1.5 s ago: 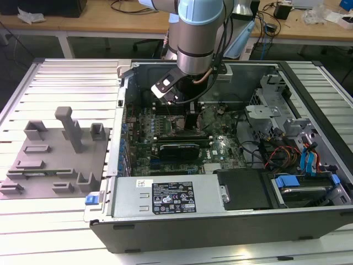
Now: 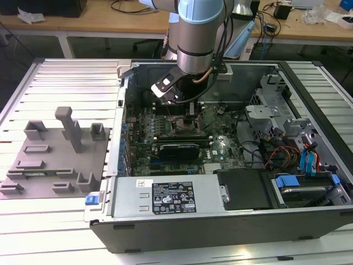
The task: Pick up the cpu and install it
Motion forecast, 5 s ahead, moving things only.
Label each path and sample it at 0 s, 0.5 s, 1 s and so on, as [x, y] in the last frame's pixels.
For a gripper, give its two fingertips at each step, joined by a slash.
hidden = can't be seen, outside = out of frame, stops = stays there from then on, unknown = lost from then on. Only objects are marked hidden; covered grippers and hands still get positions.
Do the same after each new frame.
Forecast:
gripper: [187, 123]/[187, 123] [187, 124]/[187, 124] [186, 125]/[186, 124] [186, 125]/[186, 125] [186, 125]/[186, 125] [186, 126]/[186, 126] [186, 125]/[186, 125] [187, 121]/[187, 121] [188, 114]/[188, 114] [188, 110]/[188, 110] [189, 110]/[188, 110]

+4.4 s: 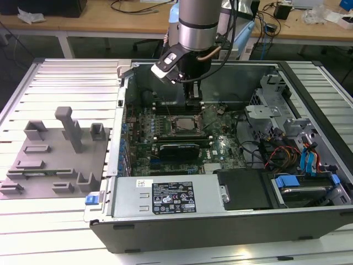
gripper: [188, 110]/[188, 110] [188, 110]/[188, 110] [189, 110]/[188, 110] [189, 110]/[189, 110] [189, 108]/[189, 108] [193, 108]/[193, 108] [199, 108]/[198, 108] [207, 108]/[207, 108] [216, 108]/[216, 108] [224, 110]/[224, 110] [223, 114]/[223, 113]

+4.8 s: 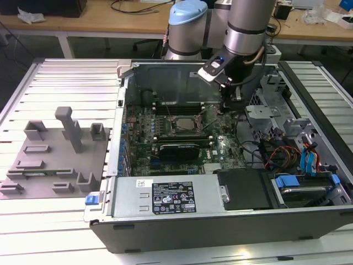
metal CPU socket load plate: [208, 117] [206, 117] [205, 116] [203, 115] [201, 115] [198, 117] [194, 119] [191, 121] [187, 123] stops
gripper: [224, 112]/[223, 112] [222, 116]/[222, 116] [222, 116]/[221, 116] [216, 116]/[216, 116] [210, 116]/[210, 116] [201, 115]/[201, 115] [199, 115]/[199, 115] [199, 115]/[199, 115] [194, 116]/[194, 116] [190, 118]/[190, 117] [189, 118]/[189, 118]

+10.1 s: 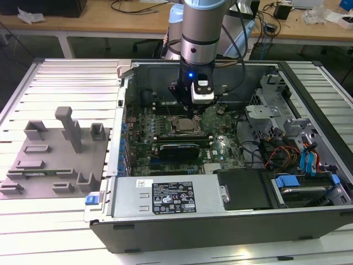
gripper: [190, 118]/[190, 118] [190, 118]/[190, 118] [190, 118]/[190, 118] [191, 118]/[190, 118] [190, 118]/[190, 118] [189, 119]/[188, 119] [186, 121]/[186, 121] [183, 122]/[182, 122] [180, 124]/[179, 124] [178, 126]/[178, 126] [177, 126]/[177, 126]

